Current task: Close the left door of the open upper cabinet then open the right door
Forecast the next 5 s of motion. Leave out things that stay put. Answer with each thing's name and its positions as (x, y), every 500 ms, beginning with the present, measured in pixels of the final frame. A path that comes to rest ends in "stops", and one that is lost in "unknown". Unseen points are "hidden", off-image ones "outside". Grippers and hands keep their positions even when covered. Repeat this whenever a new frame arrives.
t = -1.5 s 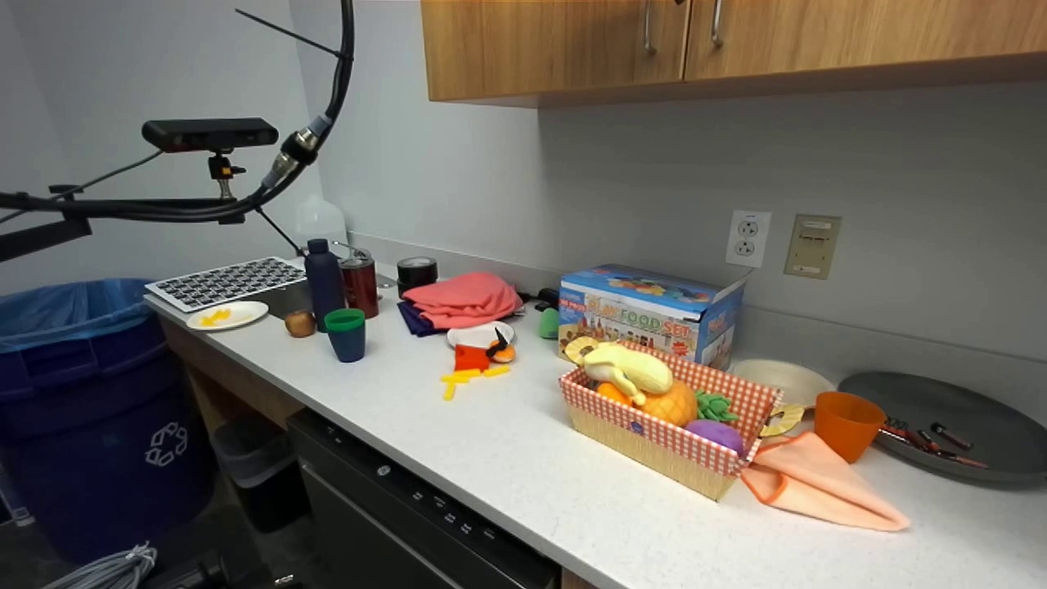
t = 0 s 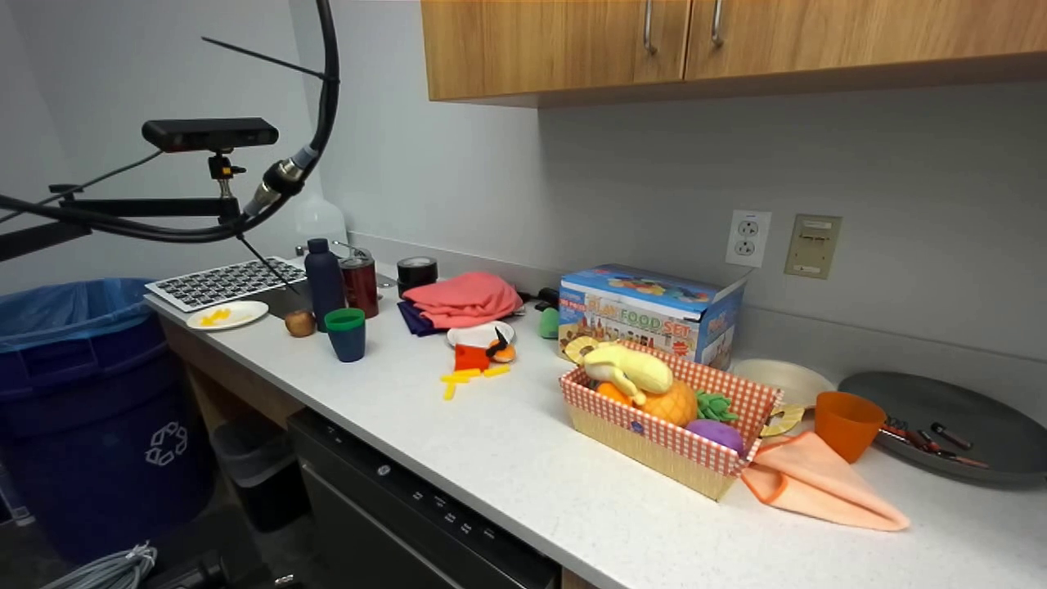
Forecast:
wooden cabinet door with metal handle: (856, 33) (854, 32) (853, 32) (852, 30) (852, 27) (851, 24) (851, 21) (851, 21) (851, 21) (857, 20) (871, 16)

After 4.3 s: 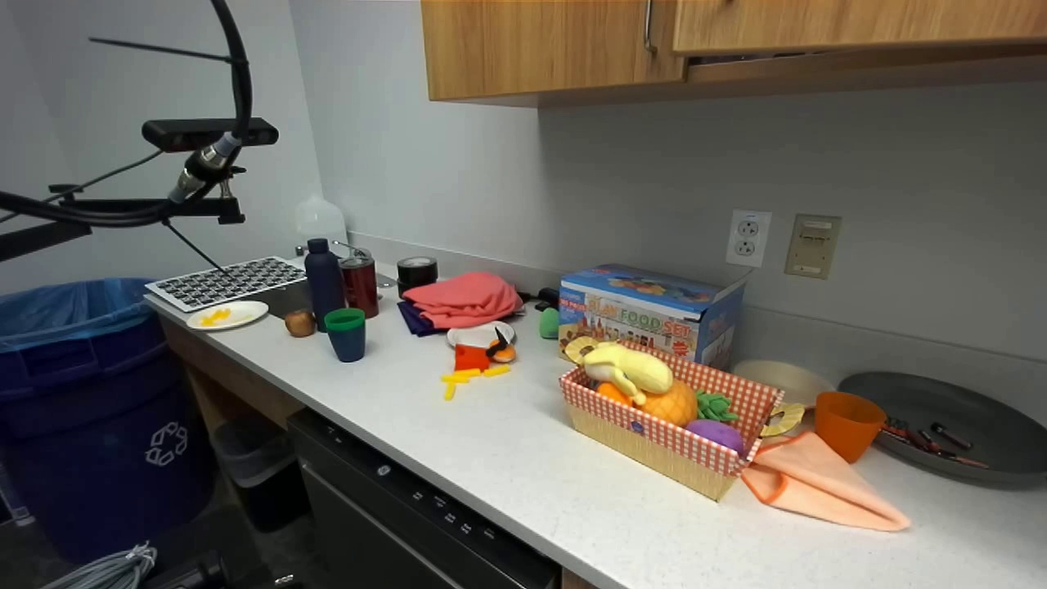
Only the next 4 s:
wooden cabinet door with metal handle: (851, 21) (865, 17) (875, 15) hidden hidden hidden hidden hidden hidden

